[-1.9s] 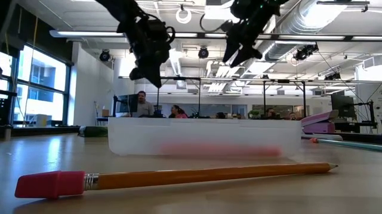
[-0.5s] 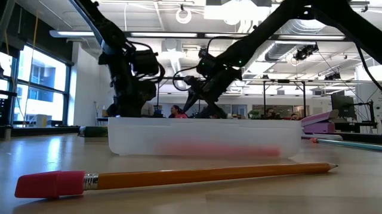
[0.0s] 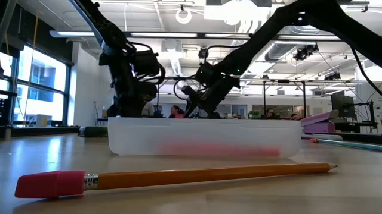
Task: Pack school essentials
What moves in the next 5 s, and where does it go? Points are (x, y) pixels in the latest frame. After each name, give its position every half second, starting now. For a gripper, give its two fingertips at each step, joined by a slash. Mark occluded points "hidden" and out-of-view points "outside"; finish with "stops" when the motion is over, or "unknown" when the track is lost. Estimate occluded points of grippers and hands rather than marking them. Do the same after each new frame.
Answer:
green-handled scissors: hidden hidden hidden hidden hidden hidden hidden hidden hidden (191, 119) (199, 113)
robot's left gripper: (141, 129)/(141, 129) (144, 128)/(144, 128) (143, 127)/(143, 127) (142, 134)/(142, 134) (147, 133)/(147, 133) (151, 133)/(151, 133) (152, 136)/(152, 136) (153, 136)/(153, 136) (154, 132)/(155, 132) (159, 119)/(163, 116) (167, 107)/(170, 104)
robot's right gripper: (182, 122)/(192, 131) (181, 126)/(192, 135) (182, 126)/(192, 135) (182, 124)/(192, 134) (184, 123)/(193, 133) (188, 128)/(193, 133) (187, 125)/(192, 130) (190, 128)/(191, 129) (188, 125)/(190, 126) (194, 115)/(195, 116) (202, 101)/(202, 102)

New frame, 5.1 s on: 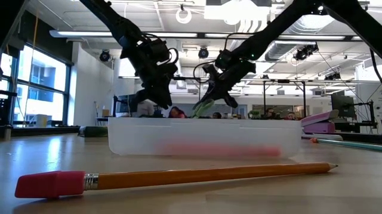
green-handled scissors: (201, 111) (207, 93) (213, 75) (218, 62) (224, 67) (229, 73) hidden hidden hidden hidden hidden
robot's left gripper: (168, 105)/(172, 103) (165, 103)/(168, 101) (164, 100)/(166, 98) (148, 91)/(149, 90) (138, 79)/(138, 78) (141, 75)/(142, 74) (142, 74)/(143, 73) (141, 75)/(142, 75) stops
robot's right gripper: (203, 102)/(203, 102) (205, 87)/(205, 87) (211, 60)/(211, 61) (205, 34)/(205, 34) (209, 34)/(208, 34) (216, 45)/(216, 45) (217, 43)/(208, 51) (199, 30)/(188, 44) (196, 41)/(193, 57) (243, 64)/(244, 72) (273, 87)/(283, 91)

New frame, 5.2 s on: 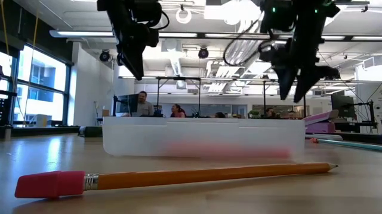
teal pencil with orange eraser cap: (349, 144) (349, 144) (349, 142) (350, 139) (320, 125) (244, 95) (212, 91) (211, 99) hidden hidden hidden
robot's left gripper: (141, 77)/(143, 74) (142, 77)/(144, 73) (146, 75)/(148, 72) (146, 75)/(148, 72) (144, 77)/(145, 74) (138, 81)/(138, 79) (137, 82)/(137, 80) (137, 82)/(137, 80) (137, 82)/(137, 80) (137, 74)/(136, 66) (129, 34)/(122, 11)
robot's right gripper: (283, 101)/(295, 103) (301, 129)/(314, 131) (309, 141)/(323, 142) (318, 145)/(320, 145) (286, 119)/(286, 119) (204, 53)/(204, 53) (165, 67)/(165, 67) (168, 74)/(170, 78) (171, 62)/(177, 74) (221, 37)/(225, 43) (249, 26)/(252, 32)

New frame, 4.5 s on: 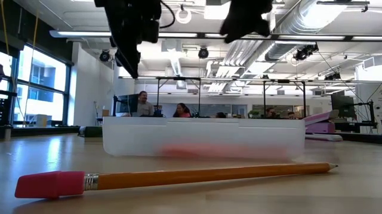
orange pencil with pink eraser cap: (173, 178) (173, 178) (173, 178) (173, 178) (173, 178) (185, 175) (197, 173) (205, 165) (196, 131) (186, 106) (182, 119)
robot's left gripper: (137, 74)/(136, 66) (129, 34)/(122, 11) (108, 10)/outside (109, 69)/(95, 32) (119, 124)/(104, 98) (93, 187)/(77, 201) (94, 189)/(90, 193) (105, 131)/(103, 131) (141, 76)/(141, 75) (145, 90)/(146, 89) (151, 91)/(153, 87)
robot's right gripper: (221, 37)/(225, 43) (249, 26)/(252, 32) (251, 27)/(255, 32) (254, 29)/(258, 35) (257, 31)/(260, 36) (259, 33)/(263, 38) (259, 33)/(263, 38) (260, 32)/(263, 37) (260, 32)/(264, 37) (260, 32)/(264, 37) (263, 34)/(267, 39)

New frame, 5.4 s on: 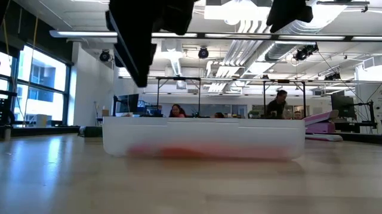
robot's left gripper: (144, 79)/(145, 68) (75, 18)/outside outside outside outside outside outside outside outside outside outside
robot's right gripper: (268, 27)/(271, 33) (277, 10)/(279, 17) stops

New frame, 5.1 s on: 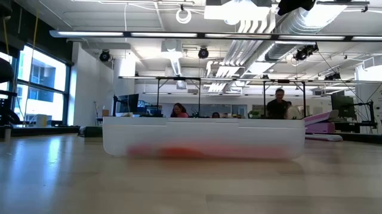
teal eraser in paper sleeve: hidden (62, 46) (133, 68) (175, 81) hidden hidden hidden hidden hidden hidden hidden
robot's left gripper: outside (115, 65)/(68, 44) (192, 79)/(188, 62) (193, 90)/(191, 70) (191, 86)/(194, 64) (161, 83)/(171, 73) (131, 94)/(142, 91) (107, 106)/(116, 107) (102, 117)/(108, 118) (103, 122)/(109, 124) (101, 134)/(108, 135)

